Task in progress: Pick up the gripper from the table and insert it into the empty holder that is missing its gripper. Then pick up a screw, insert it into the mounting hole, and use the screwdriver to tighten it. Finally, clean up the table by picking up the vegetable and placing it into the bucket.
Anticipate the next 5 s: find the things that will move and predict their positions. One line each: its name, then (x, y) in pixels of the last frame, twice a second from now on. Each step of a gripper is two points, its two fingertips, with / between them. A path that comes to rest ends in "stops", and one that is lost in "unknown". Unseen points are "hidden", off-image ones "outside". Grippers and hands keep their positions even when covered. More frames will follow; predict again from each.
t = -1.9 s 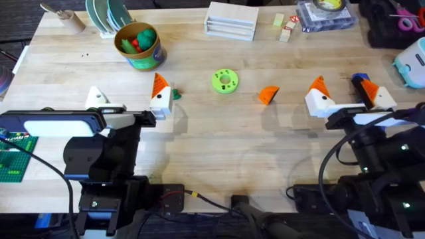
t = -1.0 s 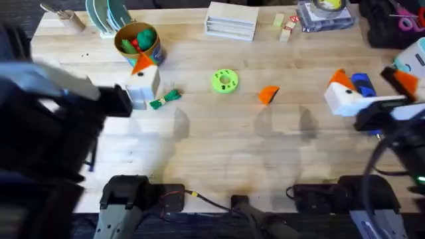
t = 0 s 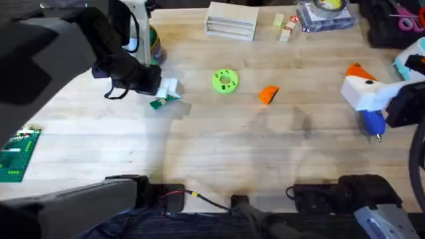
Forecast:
left gripper: (129, 72)/(175, 85) (106, 58)/(166, 71) (75, 41)/(157, 57) (30, 21)/(149, 46) (31, 21)/(150, 46) (37, 19)/(153, 43) (43, 16)/(157, 40) (80, 38)/(172, 56) (100, 56)/(182, 69) (110, 62)/(187, 74) (126, 75)/(192, 87)

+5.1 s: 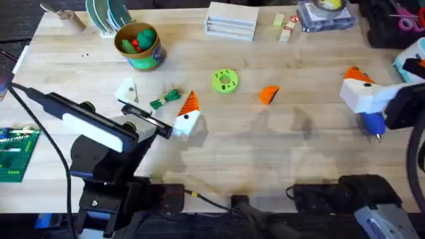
left gripper: (130, 78)/(193, 90) (130, 78)/(193, 90) (131, 78)/(193, 91) (131, 78)/(194, 91) (139, 80)/(198, 97) (156, 85)/(210, 113) (174, 90)/(221, 129) (181, 92)/(226, 135) stops
right gripper: (353, 66)/(404, 62) (353, 66)/(404, 62) (353, 66)/(404, 62) (353, 66)/(404, 62) (353, 66)/(404, 62) (353, 66)/(404, 62) (353, 66)/(404, 62) (353, 66)/(404, 62) (347, 71)/(396, 67) (315, 95)/(353, 87) (285, 109)/(315, 96)

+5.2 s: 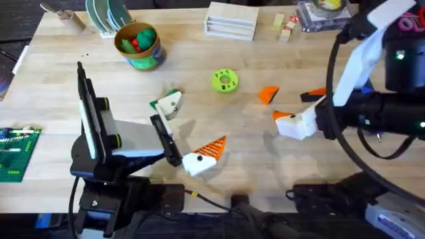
orange gripper fingertip piece: (268, 95) (268, 95) (268, 95) (268, 95) (268, 95) (269, 94) (270, 88) (272, 83) (252, 97) (227, 117) (210, 121)
right gripper: (274, 113)/(301, 97) (270, 114)/(297, 96) (264, 104)/(287, 88) (257, 91)/(277, 80) (260, 94)/(276, 84) (266, 95)/(273, 90) (268, 88)/(275, 86) (271, 81)/(276, 82) (255, 94)/(259, 97) (235, 112)/(236, 117) (219, 116)/(221, 121)

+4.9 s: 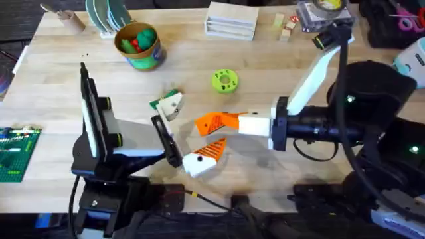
orange gripper fingertip piece: (212, 122) (204, 114) (192, 108) (188, 104) (188, 103) (186, 103) (183, 104) (182, 103) (181, 102) (184, 103) (186, 105)
left gripper: (182, 94)/(226, 137) (182, 94)/(226, 137) (177, 91)/(223, 131) (173, 89)/(221, 127) (174, 89)/(222, 128) (176, 91)/(223, 130) (177, 92)/(224, 131) (176, 91)/(223, 129) (175, 90)/(222, 127) (177, 92)/(224, 131) (191, 97)/(226, 136)
right gripper: (221, 118)/(222, 122) (212, 109)/(214, 116) (200, 101)/(202, 108) (197, 96)/(199, 104) (198, 93)/(200, 103) (193, 94)/(195, 103) (187, 95)/(189, 104) (186, 94)/(188, 103) (184, 93)/(186, 102) (185, 94)/(188, 104) (191, 88)/(196, 99)

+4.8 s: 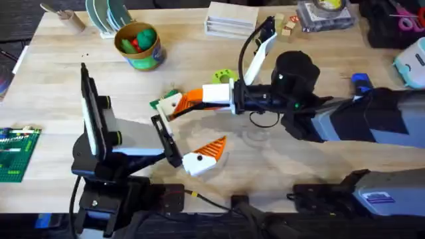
left gripper: (181, 94)/(226, 136) (205, 102)/(226, 136) stops
right gripper: (187, 95)/(191, 106) (197, 77)/(205, 90) (220, 33)/(231, 52) (232, 27)/(242, 44) (236, 45)/(247, 50) (238, 56)/(249, 58) (233, 70)/(244, 66) (222, 88)/(234, 75) (220, 91)/(234, 76) (218, 88)/(232, 76) (219, 88)/(231, 78)

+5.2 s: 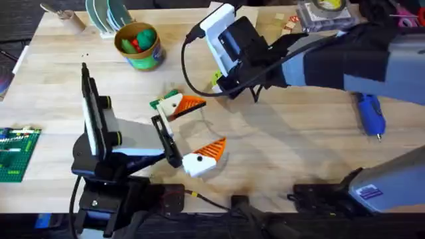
green ring-shaped screw holder: (225, 81) (226, 81) (226, 81) hidden (233, 81) stops
right gripper: (220, 88)/(230, 79) (223, 86)/(227, 83) (224, 86)/(227, 83) (228, 81)/(232, 78) (227, 75)/(230, 72) (214, 70)/(217, 67) (182, 89)/(185, 86) (171, 104)/(175, 101) stops

